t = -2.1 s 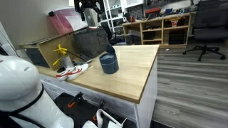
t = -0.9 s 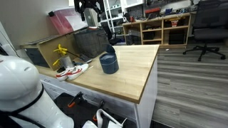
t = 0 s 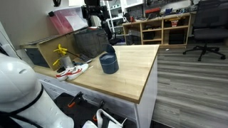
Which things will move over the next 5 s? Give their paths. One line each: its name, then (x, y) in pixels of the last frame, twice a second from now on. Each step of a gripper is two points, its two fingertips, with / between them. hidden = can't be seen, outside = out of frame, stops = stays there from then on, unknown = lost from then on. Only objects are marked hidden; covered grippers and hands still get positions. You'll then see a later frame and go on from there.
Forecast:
gripper: (104, 28)/(91, 27) (102, 38)/(93, 36) (98, 46)/(93, 44) (99, 50)/(96, 47) (99, 51)/(96, 48) (98, 55)/(96, 51) (102, 55)/(100, 52) (107, 56)/(105, 52) (104, 58)/(102, 54) (105, 56)/(101, 54) (107, 55)/(103, 54)

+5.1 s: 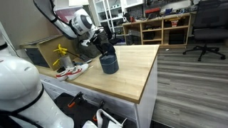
gripper: (108, 55)/(103, 54) (109, 57)/(104, 56) (110, 58)/(105, 57) (111, 60)/(106, 59) (110, 60)/(106, 59) (109, 60)/(107, 59) (111, 64)/(110, 63) (112, 62)/(109, 61) (111, 63)/(110, 63) (110, 63)/(110, 63) (109, 62)/(109, 62)

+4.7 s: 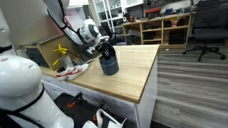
dark blue bin lid with flap: (108, 56) (108, 56) (108, 56) (108, 56) (108, 56) (108, 56) (108, 56) (107, 53) (106, 46) (107, 43) (110, 45)
gripper: (110, 63)/(110, 63) (107, 59)/(107, 59) (104, 52)/(104, 52) (103, 53)/(101, 52) (105, 56)/(99, 55) (104, 57)/(102, 57) (103, 57)/(103, 57) (102, 54)/(102, 54) (101, 49)/(100, 49) (103, 44)/(102, 44) (107, 47)/(106, 47)

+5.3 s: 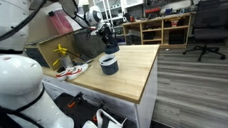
dark blue bin lid with flap: (112, 46) (112, 47) (114, 49) (115, 53) stops
gripper: (109, 47)/(108, 47) (111, 47)/(110, 47) (111, 47)/(110, 47) (111, 47)/(109, 46) (107, 42)/(104, 40) (103, 37)/(98, 38) (105, 38)/(98, 39) (106, 40)/(96, 43) (107, 42)/(97, 44) (107, 46)/(98, 49) (110, 51)/(100, 54)

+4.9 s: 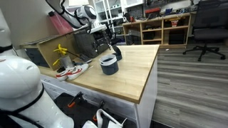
gripper: (110, 50)/(100, 54) (109, 53)/(99, 56) (110, 57)/(102, 60) (111, 59)/(104, 63) (112, 60)/(105, 64) (110, 60)/(104, 63) (109, 60)/(103, 63) (110, 60)/(104, 63) (111, 60)/(106, 62) (111, 58)/(105, 60) (112, 58)/(107, 60)

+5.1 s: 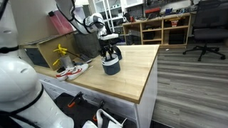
dark blue bin with white rim: (111, 65) (111, 65) (111, 65) (110, 64) (110, 64) (110, 64) (109, 64) (109, 64) (109, 64) (108, 63) (107, 62)
gripper: (112, 59)/(107, 61) (112, 62)/(107, 63) (112, 63)/(108, 65) (112, 62)/(108, 64) (113, 62)/(109, 65) (112, 63)/(110, 65) (110, 65)/(110, 65) (108, 58)/(108, 58) (109, 55)/(107, 56) (109, 63)/(108, 64) (110, 61)/(106, 65)

